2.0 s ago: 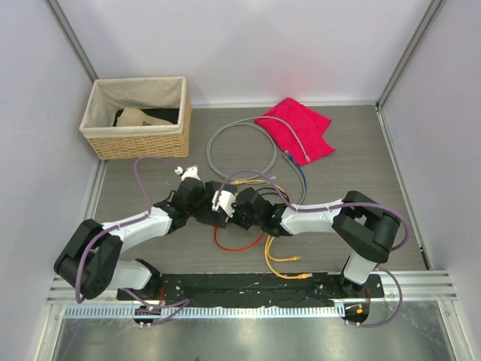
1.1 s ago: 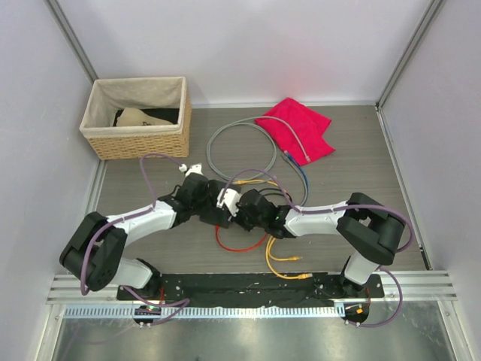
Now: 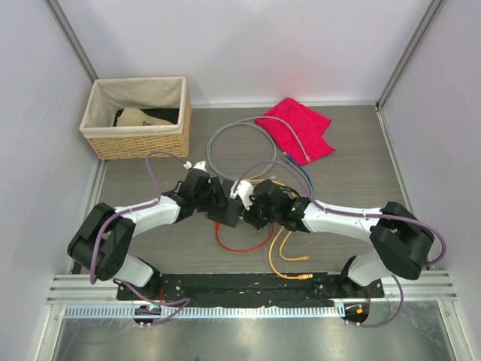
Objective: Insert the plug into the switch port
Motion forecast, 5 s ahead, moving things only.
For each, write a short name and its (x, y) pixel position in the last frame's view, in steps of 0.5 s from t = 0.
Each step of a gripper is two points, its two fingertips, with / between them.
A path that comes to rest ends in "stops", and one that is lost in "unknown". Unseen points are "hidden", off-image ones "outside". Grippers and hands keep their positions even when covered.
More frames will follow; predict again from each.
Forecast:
red cable: (246, 234) (251, 235) (256, 235) (255, 237) stops
robot's right gripper: (246, 220)/(250, 213) (252, 219)/(256, 212) (256, 219)/(259, 213) (255, 219)/(257, 215) (254, 221)/(257, 215) (256, 226)/(259, 221) (254, 222)/(258, 217) (254, 222)/(257, 216) (253, 223)/(256, 217) (251, 224)/(255, 217) (253, 218)/(257, 212)

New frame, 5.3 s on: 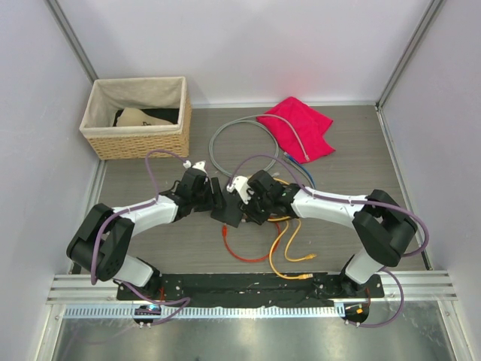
robot's left gripper: (210, 205)/(225, 202) (210, 205)/(225, 202) (210, 205)/(225, 202) (208, 208)/(223, 205) (216, 201)/(231, 200) (235, 208)/(243, 205) (242, 207)/(242, 206) (237, 205)/(237, 205) (237, 205)/(238, 204) (238, 205)/(238, 204) (229, 205)/(239, 197)
robot's right gripper: (250, 220)/(254, 213) (249, 225)/(251, 218) (247, 231)/(249, 224) (248, 228)/(248, 227) (244, 215)/(244, 214) (242, 213)/(243, 212) (242, 215)/(245, 211) (244, 219)/(248, 210) (243, 215)/(246, 208) (242, 213)/(243, 210) (242, 213)/(243, 211)

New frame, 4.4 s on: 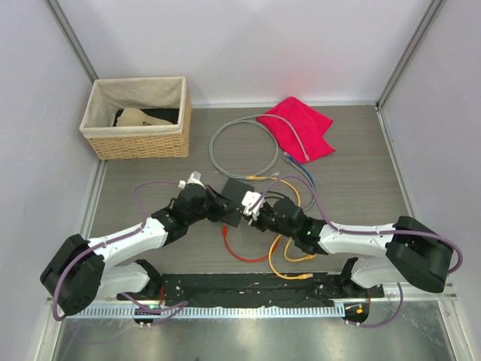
robot's left gripper: (238, 205)/(238, 204) (234, 207)/(239, 201) (207, 199)/(227, 193) (211, 206)/(229, 204) (213, 206)/(229, 204) (216, 206)/(231, 204) (218, 205)/(232, 204) (220, 205)/(232, 204) (221, 206)/(235, 206) (221, 205)/(234, 205) (217, 203)/(231, 203)
robot's right gripper: (241, 213)/(243, 209) (242, 212)/(243, 210) (249, 225)/(250, 223) (252, 224)/(253, 222) (250, 221)/(251, 219) (249, 221)/(250, 219) (250, 220)/(251, 218) (250, 220)/(251, 218) (249, 219)/(250, 217) (246, 217)/(247, 215) (245, 215)/(246, 214)

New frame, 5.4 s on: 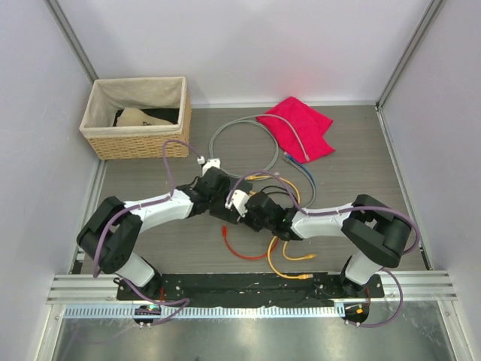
coiled grey cable: (250, 147) (250, 147) (250, 147) (250, 147) (250, 147) (250, 147) (250, 147) (250, 147) (248, 147) (243, 149) (237, 147)
robot's left gripper: (215, 203)/(228, 203) (215, 204)/(227, 203) (216, 204)/(227, 203) (216, 204)/(228, 202) (216, 203)/(228, 202) (216, 204)/(228, 203) (217, 204)/(229, 203) (208, 205)/(227, 202) (189, 196)/(215, 191) (173, 195)/(202, 193) (170, 195)/(198, 193)
robot's right gripper: (244, 220)/(247, 215) (239, 223)/(244, 212) (249, 221)/(254, 213) (254, 224)/(258, 218) (255, 225)/(258, 221) (256, 221)/(256, 221) (255, 220)/(255, 220) (244, 206)/(250, 198) (270, 158)/(282, 153) (267, 159)/(278, 158) (267, 147)/(267, 147)

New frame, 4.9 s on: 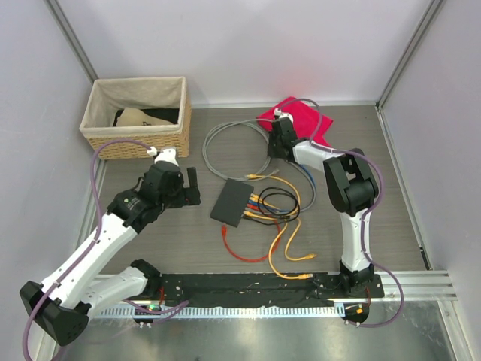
coiled grey cable: (240, 150) (239, 123) (249, 99) (255, 126) (250, 188) (252, 216) (255, 238) (255, 238) (255, 238) (256, 240) (255, 248)
long yellow cable: (288, 217) (291, 210) (294, 206) (292, 209) (287, 215) stops
robot's left gripper: (171, 195)/(199, 192) (169, 197)/(197, 194) (170, 198)/(197, 195) (171, 199)/(199, 196) (173, 200)/(200, 197) (174, 200)/(200, 196) (183, 201)/(209, 198) (205, 193)/(228, 190) (220, 191)/(241, 192) (226, 196)/(232, 196) (221, 190)/(223, 190)
robot's right gripper: (270, 153)/(270, 153) (259, 110)/(259, 110) (284, 87)/(284, 87) (285, 99)/(285, 99) (273, 172)/(273, 172) (270, 190)/(270, 190) (281, 192)/(293, 187) (300, 197)/(313, 198) (304, 200)/(316, 202) (299, 219)/(307, 220) (301, 224)/(301, 224)

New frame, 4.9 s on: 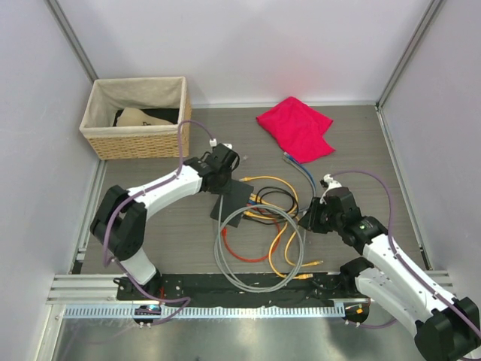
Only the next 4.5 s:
black network switch: (232, 202) (232, 202) (232, 202) (232, 202) (232, 202) (231, 198) (229, 189) stops
coiled grey cable: (258, 244) (245, 259) (235, 260) (234, 263) (233, 269) (230, 269) (226, 265) (222, 264) stops
red cable: (253, 239) (253, 239) (253, 239) (253, 239) (253, 239) (248, 235) (239, 225) stops
short yellow cable: (279, 247) (279, 247) (278, 247) (278, 250) (278, 252) (277, 250) (271, 242) stops
long yellow cable: (288, 219) (288, 219) (288, 219) (288, 219) (288, 219) (286, 217) (279, 213) stops
robot's left gripper: (225, 191)/(226, 191) (198, 221)/(203, 221) (183, 201)/(210, 197) (207, 210)/(234, 212) (215, 221)/(241, 227) (211, 210)/(232, 216) (206, 201)/(231, 204) (216, 207)/(234, 202) (237, 208)/(243, 205) (239, 208)/(240, 208)
robot's right gripper: (300, 223)/(303, 223) (289, 219)/(289, 219) (268, 223)/(269, 223) (266, 229)/(267, 229) (267, 236)/(267, 235) (265, 235)/(266, 235) (253, 222)/(253, 222) (243, 219)/(243, 218) (239, 218)/(239, 218) (236, 224)/(241, 217)

